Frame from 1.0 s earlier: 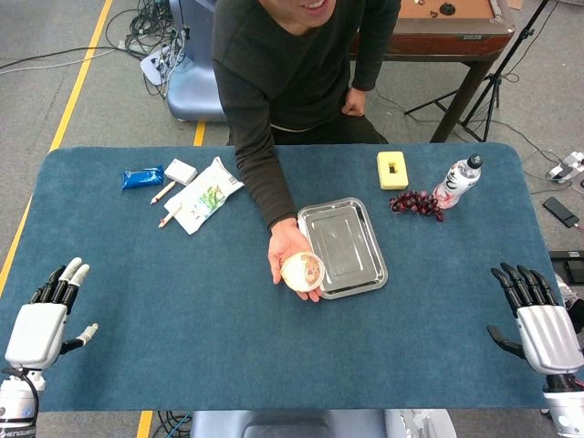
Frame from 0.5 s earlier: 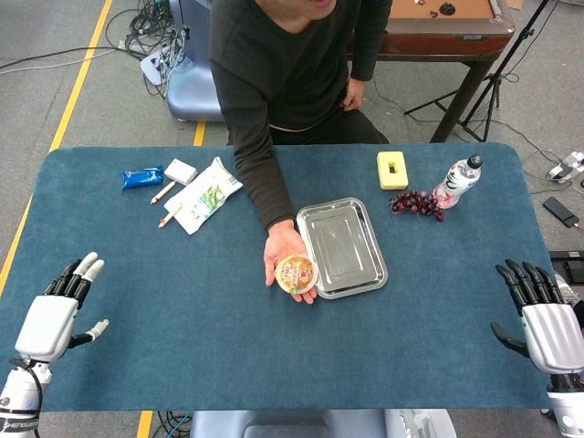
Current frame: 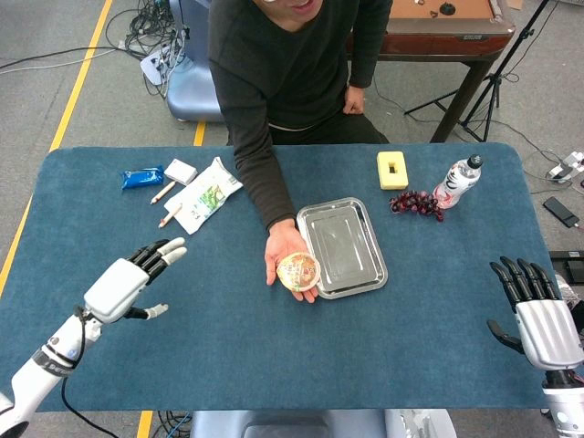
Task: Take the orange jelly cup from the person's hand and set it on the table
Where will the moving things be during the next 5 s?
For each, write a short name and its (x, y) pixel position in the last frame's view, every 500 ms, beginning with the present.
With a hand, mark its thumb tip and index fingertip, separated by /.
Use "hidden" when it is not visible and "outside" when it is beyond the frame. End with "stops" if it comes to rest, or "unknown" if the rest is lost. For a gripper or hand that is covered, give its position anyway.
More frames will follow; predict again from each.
orange jelly cup: (298, 272) (298, 272) (298, 272) (298, 273) (297, 272) (279, 266) (223, 250) (201, 262) (204, 261) stops
left robot hand: (167, 307)/(185, 249) (227, 304)/(265, 260) (267, 297)/(315, 261) (282, 294)/(329, 261) (287, 292)/(326, 263) (269, 284)/(302, 255) (217, 269)/(245, 234) (196, 281)/(218, 245) (193, 284)/(213, 236) (136, 277)/(138, 221) (93, 306)/(78, 248)
right robot hand: (489, 321)/(492, 264) (489, 319)/(491, 261) (492, 318)/(495, 261) (499, 320)/(504, 262) (506, 322)/(512, 264) (506, 323)/(513, 264) (501, 322)/(507, 264) (499, 322)/(503, 264) (501, 321)/(506, 263) (498, 323)/(501, 265) (487, 321)/(489, 264)

